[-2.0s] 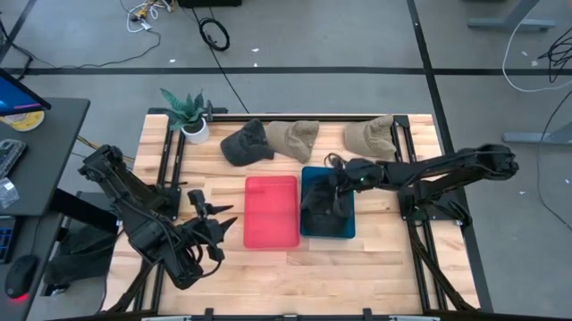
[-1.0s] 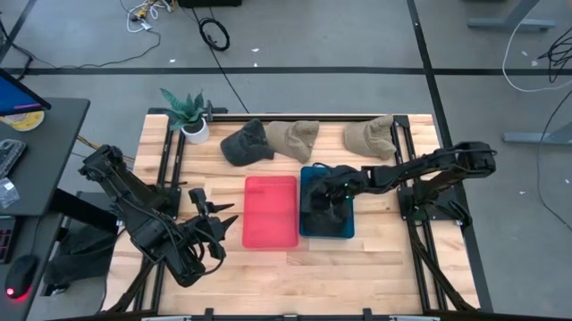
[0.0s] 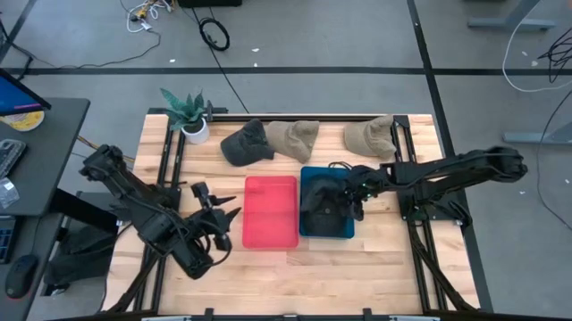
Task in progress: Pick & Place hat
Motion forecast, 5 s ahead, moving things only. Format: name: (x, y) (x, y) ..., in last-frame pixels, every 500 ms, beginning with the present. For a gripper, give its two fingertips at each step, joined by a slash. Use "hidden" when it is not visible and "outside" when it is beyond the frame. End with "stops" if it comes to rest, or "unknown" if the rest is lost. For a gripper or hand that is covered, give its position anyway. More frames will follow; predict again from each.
robot's left gripper: (237, 197)/(241, 207) (238, 176)/(244, 184) (235, 163)/(240, 169) (244, 169)/(247, 175) (240, 148)/(241, 155) (238, 137)/(237, 150) (243, 144)/(241, 155) (245, 140)/(242, 151) (245, 137)/(242, 147) (247, 140)/(244, 150) (243, 145)/(242, 150)
robot's right gripper: (339, 204)/(340, 196) (336, 207)/(336, 199) (332, 207)/(333, 199) (332, 205)/(332, 197) (331, 200)/(332, 193) (331, 199)/(332, 192) (331, 204)/(331, 197) (333, 194)/(333, 186) stops

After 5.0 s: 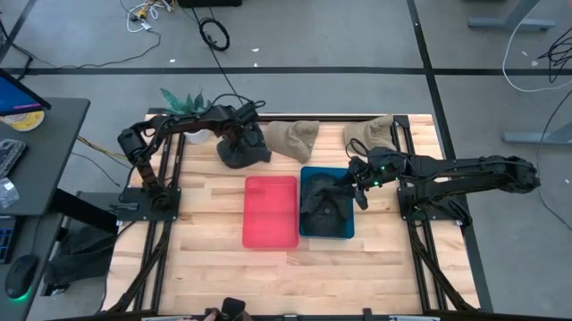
dark gray cap: (243, 147) (236, 144) (250, 128) (260, 163) (267, 194) (268, 201) (266, 203) (265, 204) (267, 203) (277, 200) (288, 198)
robot's left gripper: (243, 145)/(242, 150) (236, 142)/(236, 142) (246, 125)/(246, 125) (254, 164)/(254, 164) (258, 198)/(258, 198) (261, 203)/(261, 203) (261, 205)/(261, 205) (263, 206)/(263, 206) (266, 206)/(266, 206) (267, 208)/(267, 208) (266, 208)/(266, 214)
robot's right gripper: (334, 193)/(334, 185) (333, 190)/(333, 183) (332, 185)/(333, 178) (328, 199)/(326, 189) (318, 213)/(315, 201) (280, 212)/(280, 200) (269, 209)/(270, 198) (270, 216)/(270, 205) (266, 212)/(267, 202) (268, 211)/(268, 210) (275, 211)/(275, 211)

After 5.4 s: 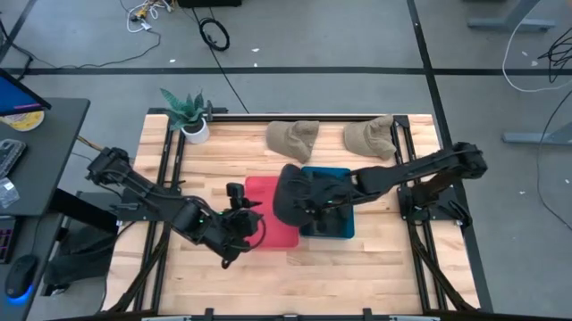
dark gray cap: (296, 195) (323, 212) (323, 210) (322, 211) (320, 207) stops
robot's right gripper: (295, 207)/(295, 207) (329, 222)/(329, 222) (329, 217)/(329, 217) (329, 219)/(329, 219) (328, 213)/(328, 213) (327, 214)/(327, 213) (326, 214)/(325, 212) (325, 218)/(323, 209) (317, 205)/(315, 194) (309, 201)/(308, 191) (310, 202)/(310, 193)

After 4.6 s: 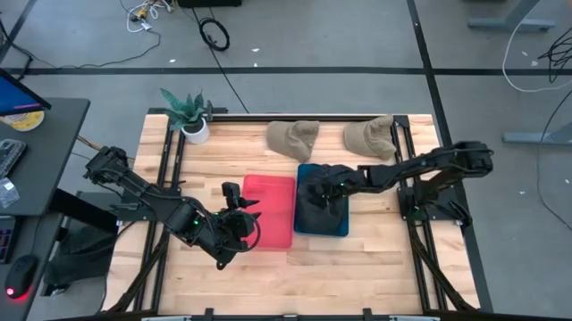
robot's left gripper: (259, 200)/(261, 212) (259, 200)/(261, 212) (259, 200)/(261, 212) (259, 200)/(261, 212) (259, 200)/(261, 212) (261, 200)/(263, 212) (276, 222)/(275, 235) (281, 229)/(279, 242) (277, 227)/(276, 240) (268, 221)/(268, 233) (237, 203)/(234, 216)
robot's right gripper: (311, 202)/(310, 192) (310, 201)/(310, 192) (322, 198)/(321, 189) (331, 201)/(332, 191) (327, 203)/(328, 194) (326, 201)/(326, 192) (327, 198)/(328, 188) (327, 190)/(326, 180) (325, 178)/(324, 167) (325, 167)/(325, 156) (327, 156)/(330, 146)

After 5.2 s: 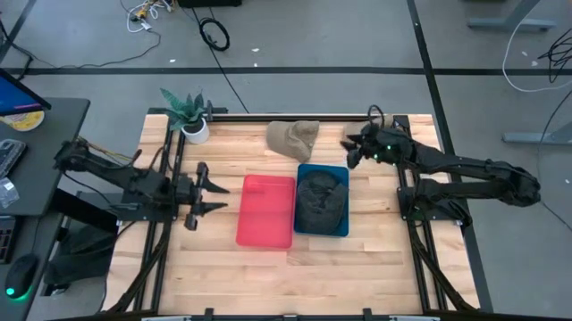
tan cap: (370, 137) (370, 137) (370, 137) (367, 137) (341, 136) (305, 164) (284, 188) (265, 209) (271, 217) stops
robot's left gripper: (230, 194)/(228, 206) (229, 191)/(227, 203) (229, 193)/(226, 205) (229, 188)/(227, 200) (228, 185)/(227, 196) stops
robot's right gripper: (339, 143)/(345, 137) (364, 138)/(373, 136) (367, 140)/(376, 138) (369, 144)/(370, 143) (352, 139)/(352, 139) (322, 171)/(322, 171) (296, 199)/(296, 199) (280, 211)/(280, 211) (280, 213)/(278, 208) (280, 208)/(278, 191) (283, 159)/(289, 147)

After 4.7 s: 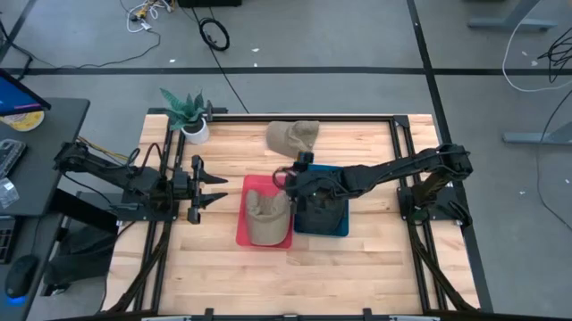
tan cap: (293, 140) (293, 140) (293, 140) (293, 141) (286, 146) (271, 189) (266, 213) (267, 216) stops
robot's right gripper: (281, 186)/(283, 170) (283, 142)/(291, 133) (283, 141)/(291, 135) (287, 145)/(293, 141) (292, 143)/(292, 143) (287, 198)/(287, 198) (279, 212)/(279, 212) (285, 221)/(285, 221) (285, 212)/(281, 204) (275, 201)/(273, 182) (295, 201)/(292, 181)

